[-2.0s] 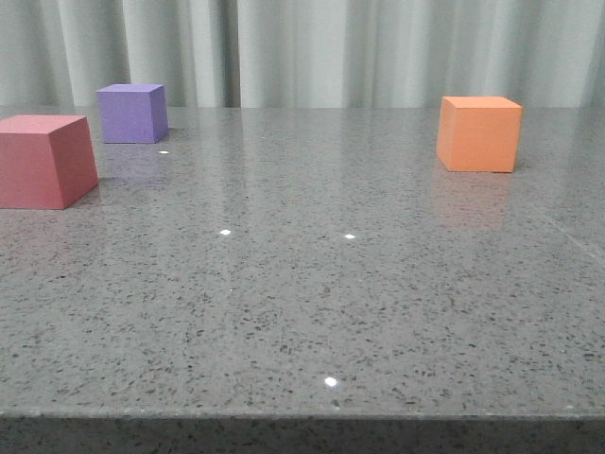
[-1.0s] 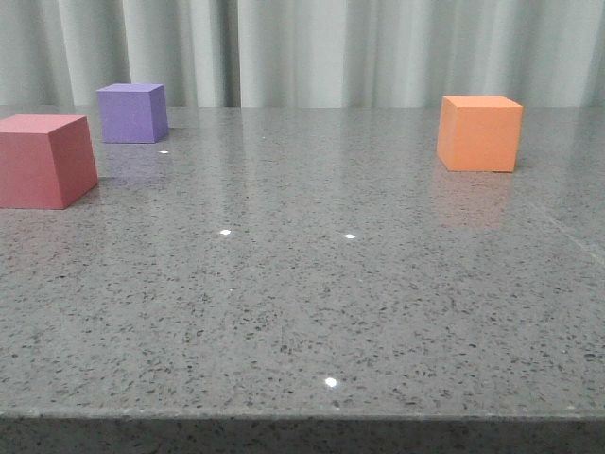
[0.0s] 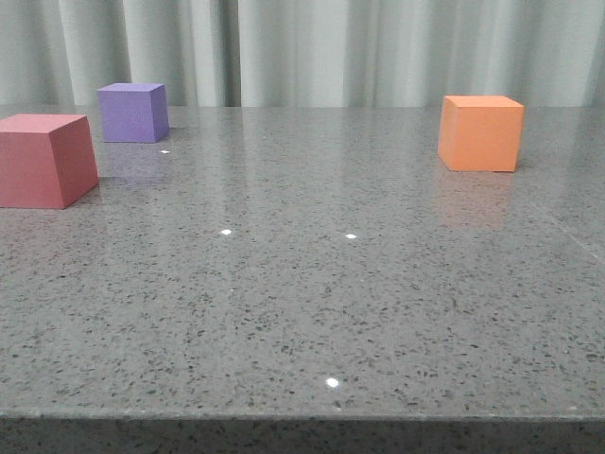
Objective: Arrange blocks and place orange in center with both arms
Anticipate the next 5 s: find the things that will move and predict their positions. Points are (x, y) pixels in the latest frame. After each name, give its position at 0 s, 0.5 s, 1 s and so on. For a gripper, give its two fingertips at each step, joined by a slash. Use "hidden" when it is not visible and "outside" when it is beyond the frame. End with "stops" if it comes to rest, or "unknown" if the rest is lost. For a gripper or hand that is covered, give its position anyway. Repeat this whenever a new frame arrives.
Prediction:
orange block: (480, 133) (480, 133) (480, 133) (483, 133) (456, 92) (336, 64) (279, 107) (272, 127) (268, 131) stops
right gripper: outside (535, 18)/(603, 28) (449, 69)/(534, 81) (448, 125)/(526, 123) (420, 94)/(500, 88) (299, 68)/(371, 69) (244, 113)/(310, 117) (234, 129)/(305, 134) (224, 129)/(303, 134) outside outside

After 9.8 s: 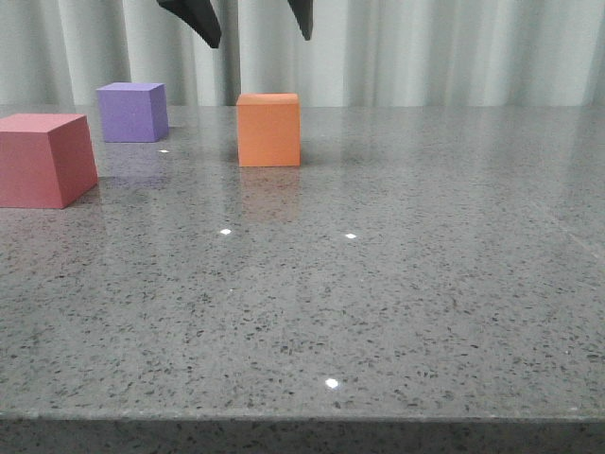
orange block: (268, 131) (268, 131) (268, 131) (264, 117) (186, 52) (119, 45) (91, 94) (91, 125) (93, 131) stops
left gripper: (216, 47)/(308, 40) (223, 79)/(311, 76) (228, 115)/(311, 115) (230, 113)/(302, 115) (150, 44)/(222, 48) (80, 35)/(155, 41) (50, 84)/(126, 91) (50, 116)/(128, 125) (28, 54)/(121, 54) outside outside

